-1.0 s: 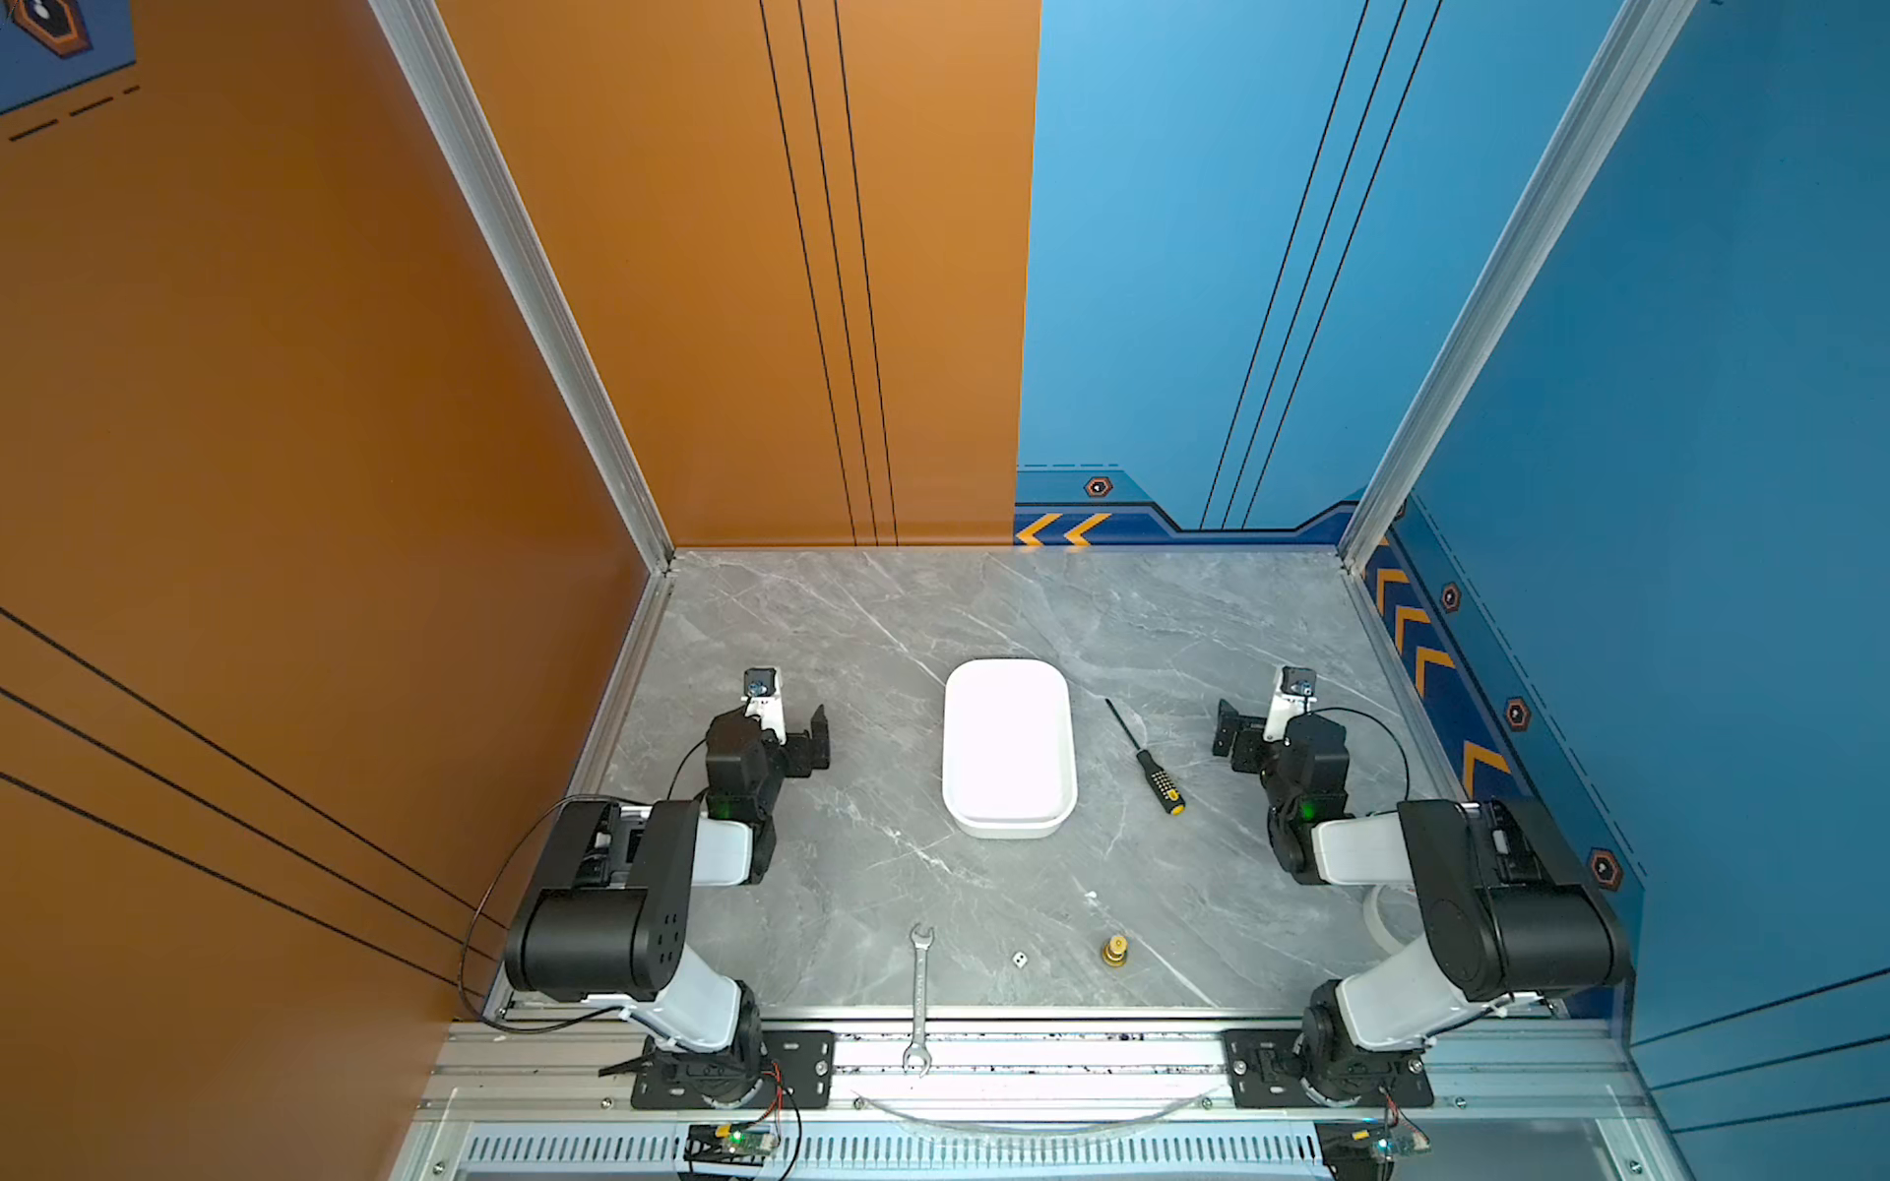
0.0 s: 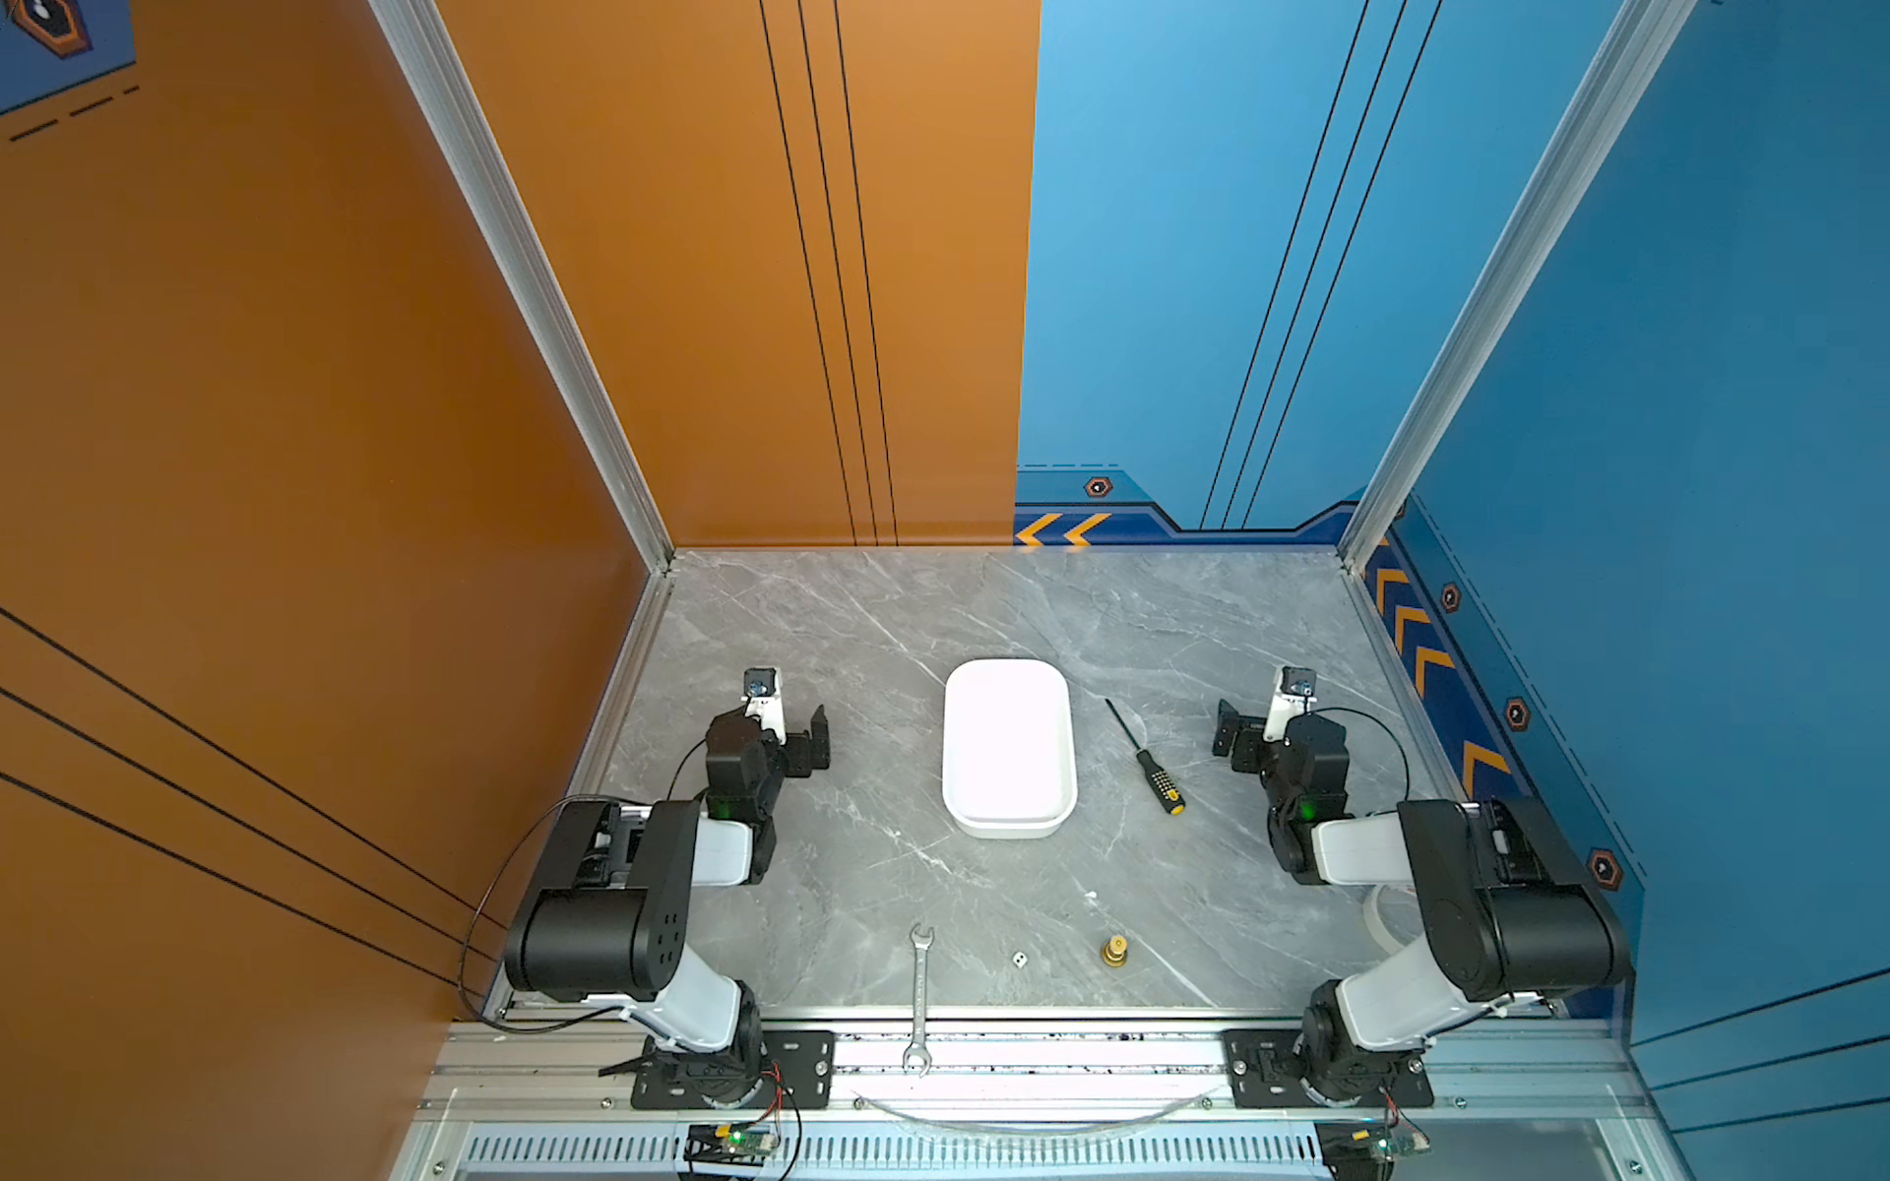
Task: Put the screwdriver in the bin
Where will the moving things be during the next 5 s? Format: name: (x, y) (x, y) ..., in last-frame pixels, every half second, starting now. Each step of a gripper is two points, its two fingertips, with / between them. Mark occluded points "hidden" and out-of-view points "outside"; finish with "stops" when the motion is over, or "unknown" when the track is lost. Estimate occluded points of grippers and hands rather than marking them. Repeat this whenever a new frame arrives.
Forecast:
black and yellow screwdriver: (1149, 759) (1149, 759) (1149, 759) (1149, 759) (1149, 759) (1150, 759) (1152, 759) (1114, 715) (1050, 702) (1025, 733) (1016, 746)
left gripper: (821, 706)/(821, 720) (847, 692)/(843, 714) (873, 678)/(864, 707) (899, 677)/(886, 707) (926, 695)/(909, 719) stops
right gripper: (1223, 700)/(1220, 717) (1182, 725)/(1191, 742) (1141, 750)/(1163, 767) (1121, 769)/(1152, 785) (1135, 781)/(1166, 792) (1143, 785)/(1172, 790) (1149, 785)/(1172, 782) (1106, 745)/(1130, 746) (1037, 736)/(1060, 738) (1010, 766)/(1034, 766) (1002, 779)/(1028, 779)

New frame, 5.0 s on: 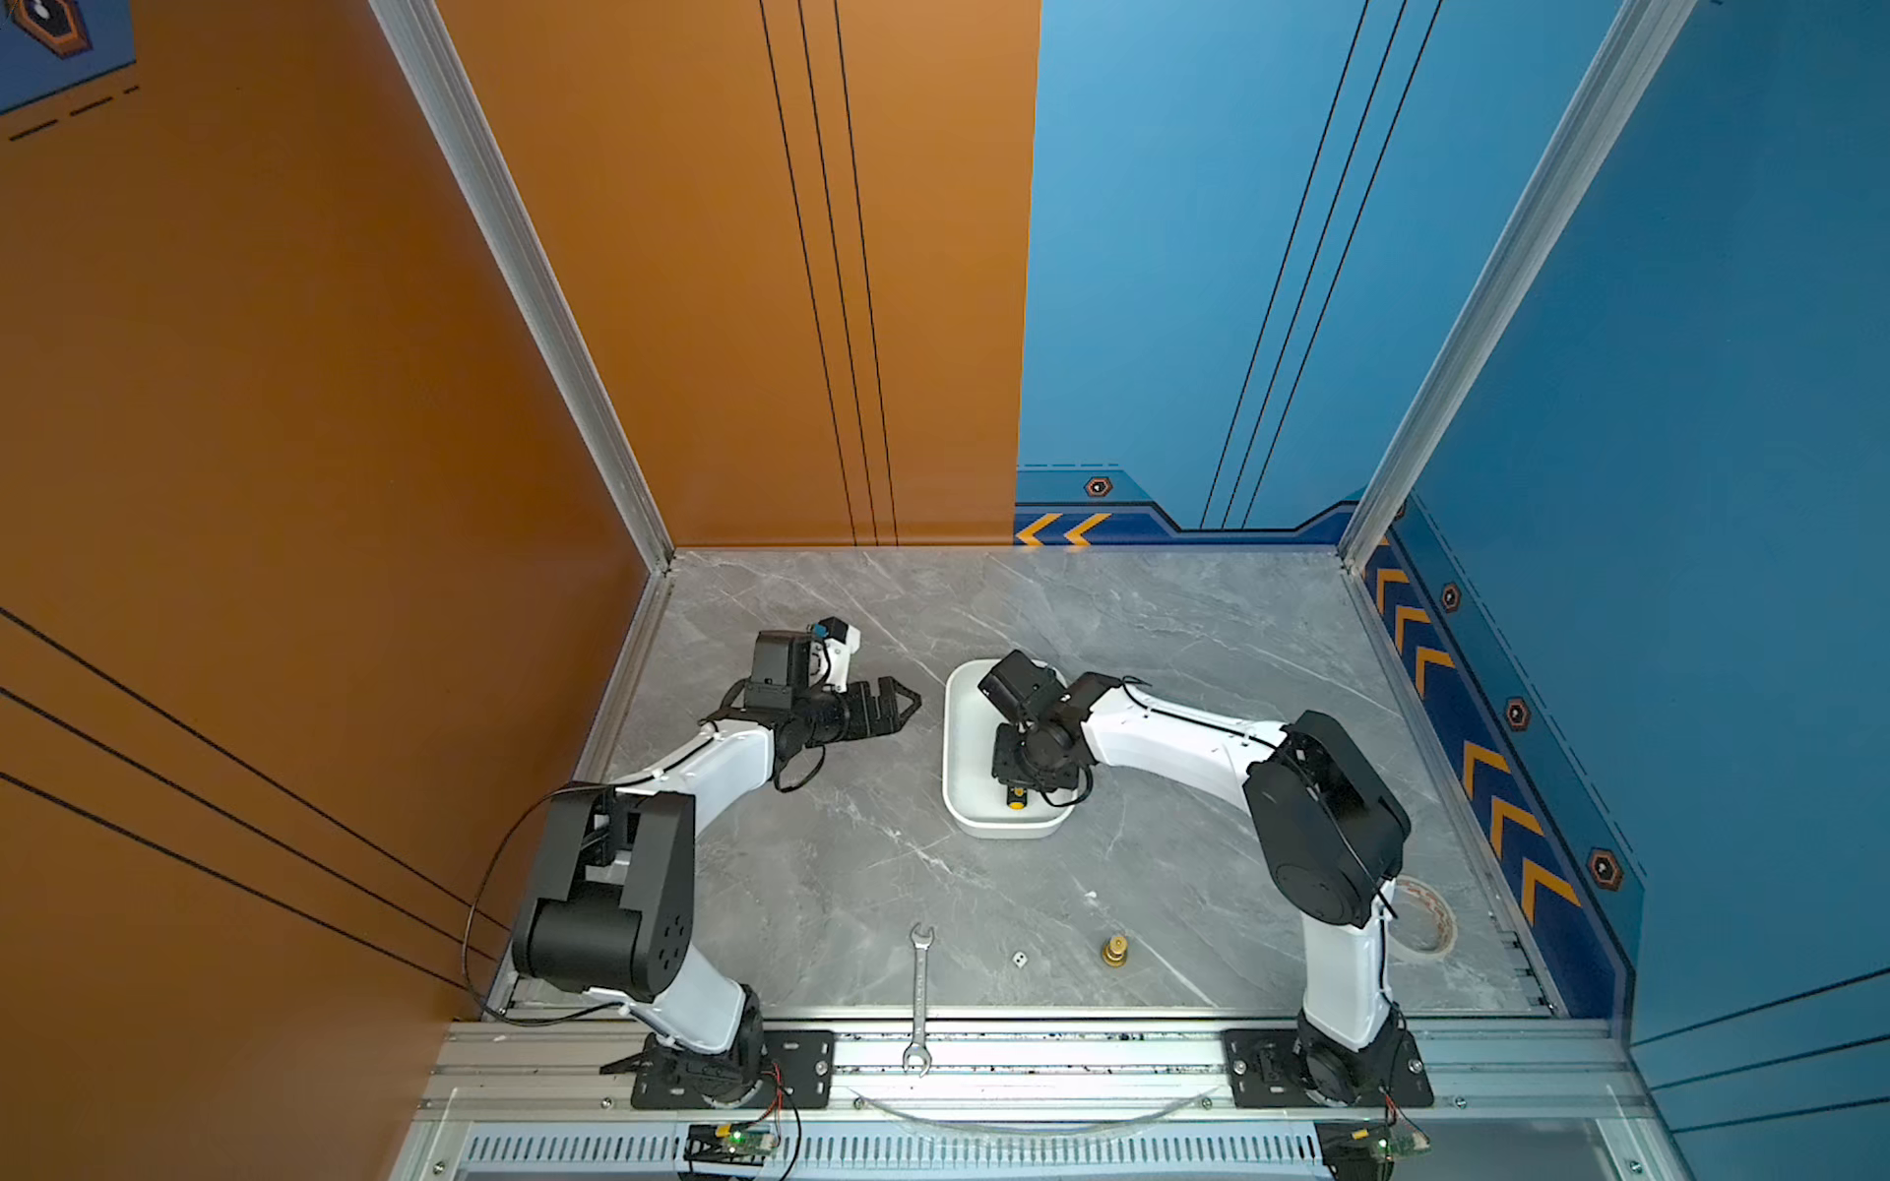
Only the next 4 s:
left gripper: (921, 697)/(904, 723) (921, 698)/(904, 725) (921, 700)/(904, 726) (921, 703)/(904, 726) (892, 658)/(874, 697) (838, 674)/(835, 712) (823, 688)/(823, 717) stops
right gripper: (1001, 779)/(1028, 779) (998, 779)/(1025, 779) (995, 779)/(1022, 780) (983, 777)/(1034, 782) (1010, 732)/(1034, 756) (1218, 673)/(1215, 711) (1240, 716)/(1234, 746) (1231, 702)/(1225, 728) (1228, 694)/(1223, 717)

